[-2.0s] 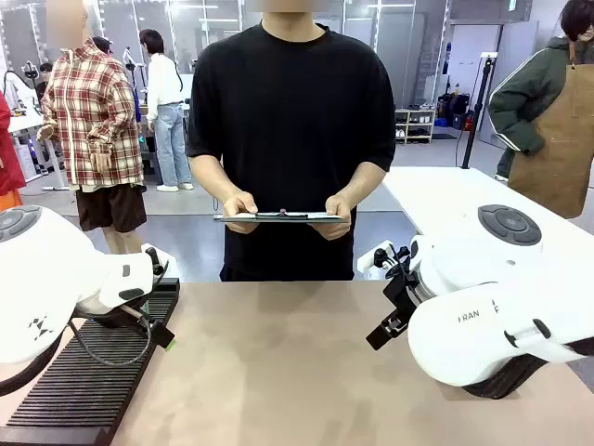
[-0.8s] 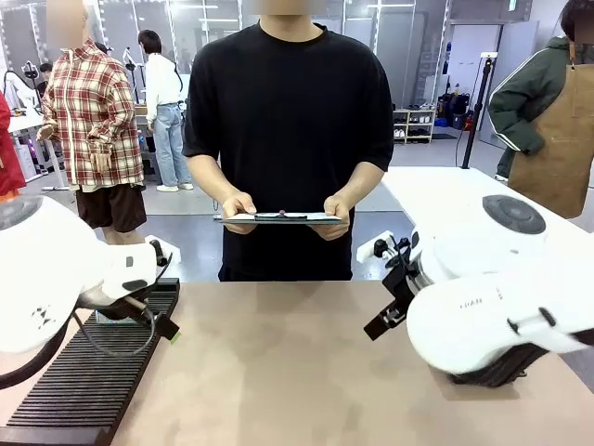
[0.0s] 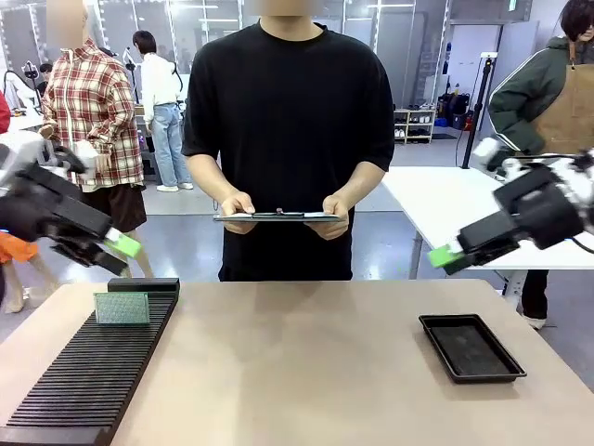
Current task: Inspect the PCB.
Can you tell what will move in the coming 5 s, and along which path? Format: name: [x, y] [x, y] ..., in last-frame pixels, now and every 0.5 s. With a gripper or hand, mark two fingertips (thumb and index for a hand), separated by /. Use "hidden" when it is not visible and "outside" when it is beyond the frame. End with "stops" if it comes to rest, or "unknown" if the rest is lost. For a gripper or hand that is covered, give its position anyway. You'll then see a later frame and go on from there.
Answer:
black clipboard with paper: [279, 217] [281, 217] [282, 217] [285, 217] [288, 217] [291, 217] [291, 218] [290, 219] stops
pink pen: [279, 211] [281, 211] [283, 211] [286, 210] [289, 210] [291, 210] [292, 211] [290, 212] [289, 214] stops
robot's left gripper: [130, 249]/[122, 266] outside outside outside outside outside outside [1, 285]/[9, 253] [13, 290]/[27, 256] [56, 284]/[77, 256] [83, 285]/[99, 261]
robot's right gripper: [452, 274]/[441, 262] [561, 314]/[566, 278] outside stops

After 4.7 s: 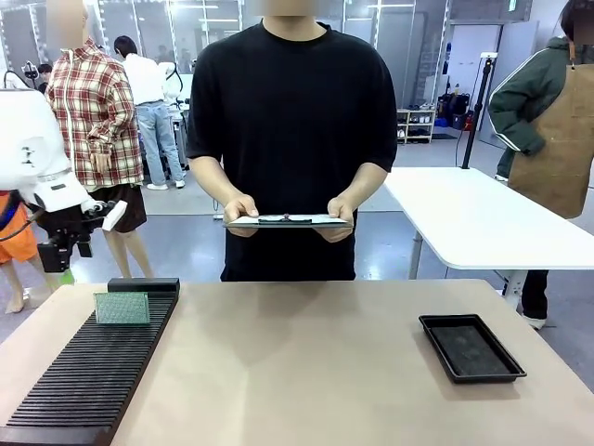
green circuit board: [122, 308] [122, 308] [122, 308] [122, 308] [122, 308] [122, 308] [120, 284] [119, 263] [122, 271] [123, 271] [134, 233]
robot's left gripper: [69, 283]/[89, 257] [89, 291]/[103, 269] [93, 307]/[108, 286] [100, 314]/[108, 304] [101, 316]/[106, 309] [103, 313]/[104, 312] [103, 309]/[104, 308] [102, 270]/[102, 270] [113, 291]/[113, 291] [112, 287]/[112, 287] [132, 247]/[132, 247]

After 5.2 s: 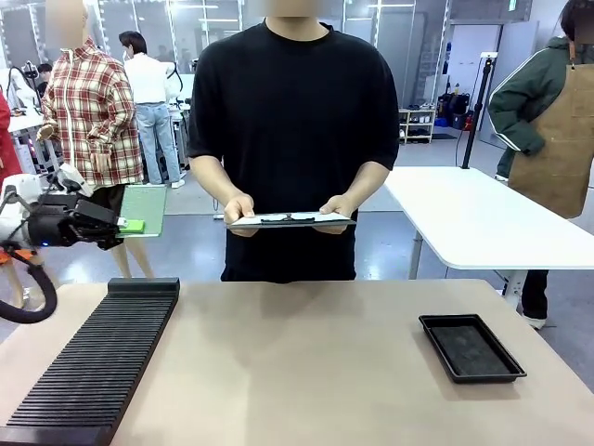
green circuit board: [142, 211] [177, 248] [183, 259] [182, 261] [182, 261] [182, 261] [182, 261] [184, 256] [187, 249] [198, 224] [229, 180]
black clipboard with paper: [291, 220] [291, 218] [293, 220] [296, 219] [294, 211] [308, 202] [313, 201] [308, 201] [301, 202] [296, 208] [291, 213]
pink pen: [289, 215] [290, 211] [292, 214] [294, 213] [293, 204] [307, 194] [313, 193] [307, 194] [300, 194] [294, 201] [289, 208]
hand on the left: [251, 216]/[255, 228] [252, 213]/[258, 224] [255, 214]/[260, 226] [255, 213]/[261, 226] [237, 207]/[251, 221] [188, 233]/[196, 242] [179, 243]/[182, 251] [183, 239]/[183, 248] [186, 233]/[185, 243] [194, 208]/[185, 219] [211, 165]/[204, 173]
hand on the right: [322, 211]/[313, 227] [324, 211]/[310, 223] [325, 212]/[316, 226] [329, 211]/[322, 225] [334, 205]/[322, 217] [337, 197]/[320, 208] [330, 195]/[311, 206] [327, 195]/[308, 207] [324, 196]/[306, 207] [328, 201]/[316, 214] [329, 205]/[323, 222]
robot's left gripper: [145, 228]/[145, 229] [184, 263]/[184, 264] [182, 273]/[182, 274] [181, 273]/[182, 274] [181, 273]/[182, 274] [181, 273]/[182, 274] [181, 273]/[182, 274] [181, 273]/[181, 274] [172, 257]/[178, 289] stops

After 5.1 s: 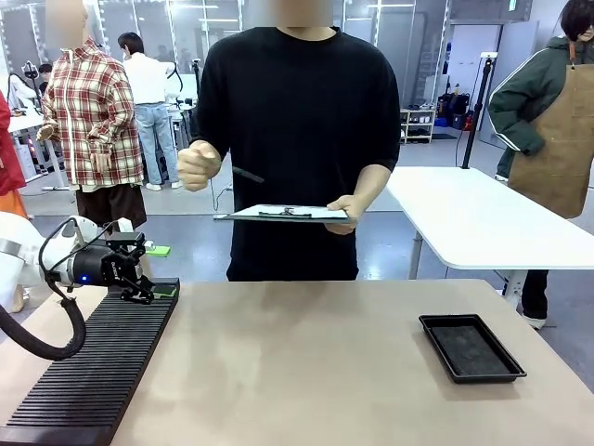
green circuit board: [236, 171] [288, 151] [298, 146] [300, 153] [302, 159] [318, 160] [345, 147] [371, 144] [349, 209] [345, 207] [351, 204]
black clipboard with paper: [290, 214] [287, 203] [295, 209] [299, 210] [303, 211] [310, 217] [321, 217] [323, 214] [316, 229] [312, 232] [321, 232]
pink pen: [288, 209] [285, 196] [293, 203] [298, 205] [302, 205] [308, 212] [319, 211] [323, 203] hidden hidden hidden
hand on the left: [214, 156]/[209, 164] [269, 149]/[275, 156] [273, 147]/[282, 156] [279, 150]/[286, 160] [281, 152]/[288, 163] [292, 152]/[299, 160] [314, 147]/[325, 159] [346, 155]/[359, 167] [342, 203]/[346, 216] [336, 202]/[342, 212] [342, 200]/[348, 211]
hand on the right: [329, 206]/[324, 223] [326, 199]/[311, 208] [328, 202]/[318, 216] [330, 203]/[322, 219] [333, 204]/[325, 220] [337, 208]/[329, 224] [346, 209]/[335, 223] [350, 210]/[331, 220] [339, 221]/[327, 235] [337, 223]/[327, 238] [344, 224]/[334, 238]
robot's left gripper: [171, 254]/[176, 289] [171, 254]/[176, 289] [170, 253]/[175, 288] [80, 218]/[97, 259] outside outside outside stops

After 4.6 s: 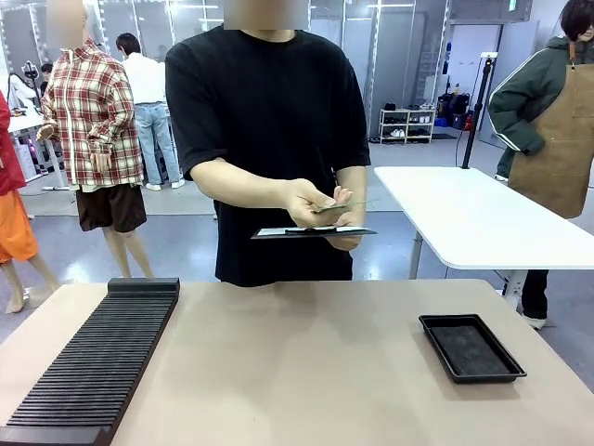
green circuit board: [344, 206] [353, 203] [359, 201] [362, 202] [368, 201] [373, 200] [377, 199] [379, 202] stops
black clipboard with paper: [312, 232] [324, 232] [333, 231] [335, 231] [338, 230] [342, 229] [345, 228] stops
hand on the left: [335, 202]/[342, 212] [343, 200]/[349, 211] [350, 199]/[355, 210] [352, 200]/[358, 210] [356, 199]/[363, 209] [359, 198]/[366, 208] [362, 197]/[369, 208] [365, 201]/[371, 212] stops
hand on the right: [337, 224]/[327, 239] [346, 223]/[335, 238] [354, 223]/[343, 237] [356, 223]/[345, 237] [359, 222]/[348, 237] [362, 221]/[351, 236] [364, 221]/[353, 236] stops
robot's right gripper: outside outside [591, 248]/outside [541, 228]/[543, 153] [455, 215]/[454, 144] [411, 219]/[407, 149] [374, 219]/[371, 174] [368, 204]/[367, 184] [366, 201]/[366, 198] [366, 205]/[366, 203] [366, 206]/[366, 204]

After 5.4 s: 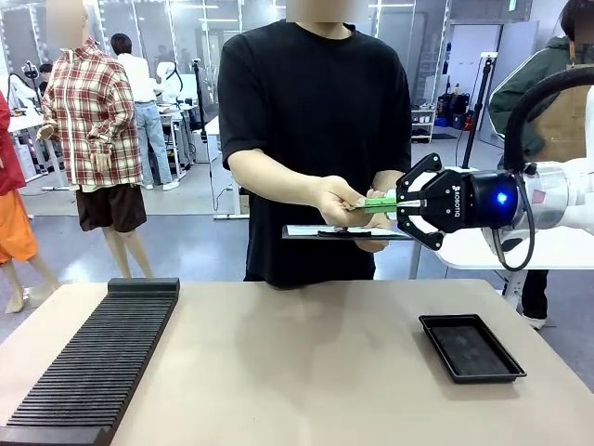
green circuit board: [381, 204] [381, 204] [381, 204] [381, 204] [423, 222] [465, 273] [478, 308] [472, 327] [466, 331] [463, 332] [459, 336]
black clipboard with paper: [345, 232] [336, 233] [326, 236] [328, 233] [328, 220] [319, 207] [295, 200] [277, 196] [266, 189] [282, 193] [291, 194]
pink pen: [341, 229] [333, 230] [325, 232] [328, 229] [326, 214] [316, 202] hidden [276, 162] [281, 159] [273, 162] [269, 164]
hand on the left: [365, 199]/[370, 215] [363, 199]/[361, 219] [353, 177]/[360, 242] [333, 177]/[332, 237] [332, 189]/[322, 216] [323, 197]/[311, 203] [297, 189]/[287, 193] [282, 169]/[278, 176] [287, 158]/[285, 170] [279, 161]/[278, 171] [276, 161]/[274, 171]
hand on the right: [365, 225]/[355, 241] [358, 224]/[349, 241] [351, 221]/[342, 240] [345, 219]/[340, 239] [347, 211]/[338, 225] [349, 202]/[334, 214] [336, 197]/[317, 213] [323, 192]/[300, 208] [315, 181]/[290, 199] [317, 186]/[298, 200] [317, 189]/[301, 201]
robot's right gripper: [367, 206]/[366, 204] [367, 205]/[367, 203] [367, 205]/[367, 203] [367, 205]/[367, 203] [396, 222]/[396, 220] [458, 285]/[457, 284] [472, 329]/[471, 328] [467, 348]/[467, 348] [462, 349]/[461, 348] [459, 349]/[458, 349] [471, 352]/[449, 339]

